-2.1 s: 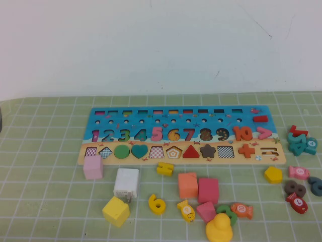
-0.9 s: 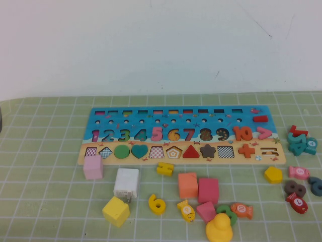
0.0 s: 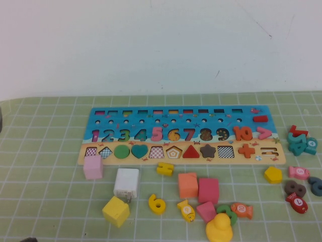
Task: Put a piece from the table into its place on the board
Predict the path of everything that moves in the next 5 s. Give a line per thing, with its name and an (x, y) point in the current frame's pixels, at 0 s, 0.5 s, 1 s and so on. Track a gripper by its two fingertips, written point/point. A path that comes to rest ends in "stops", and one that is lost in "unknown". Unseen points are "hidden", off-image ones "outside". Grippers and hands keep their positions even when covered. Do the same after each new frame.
yellow number 6 piece: (157, 204) (157, 204) (157, 204) (157, 204) (157, 204) (156, 204) (154, 204) (153, 204) hidden (172, 131) hidden
robot's left gripper: outside (57, 202)/(57, 202) (132, 186)/(132, 186) (150, 199)/(167, 219) (148, 196)/(165, 215) (140, 195)/(159, 211) (149, 196)/(165, 212) (146, 193)/(158, 206) (164, 115)/(174, 129) (168, 117)/(177, 131) (178, 119)/(182, 134)

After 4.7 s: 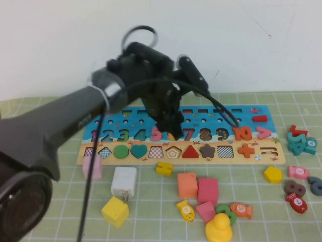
robot's left gripper: (163, 114)/(171, 127) (180, 123)/(183, 137) (175, 122)/(177, 136) (174, 126)/(175, 140) (176, 119)/(178, 132) (175, 123)/(177, 136) (175, 122)/(178, 136) (174, 123)/(177, 136) (174, 128)/(177, 141) (173, 127)/(177, 143) (172, 120)/(176, 134)

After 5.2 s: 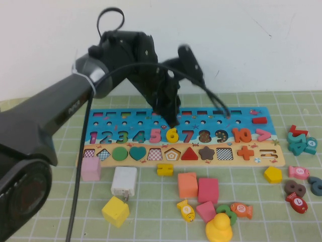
robot's left gripper: (173, 110)/(175, 114) (173, 119)/(173, 119) (173, 127)/(173, 127) (175, 124)/(175, 124) (166, 85)/(166, 85) (135, 107)/(135, 107) (83, 168)/(83, 168) outside outside outside outside

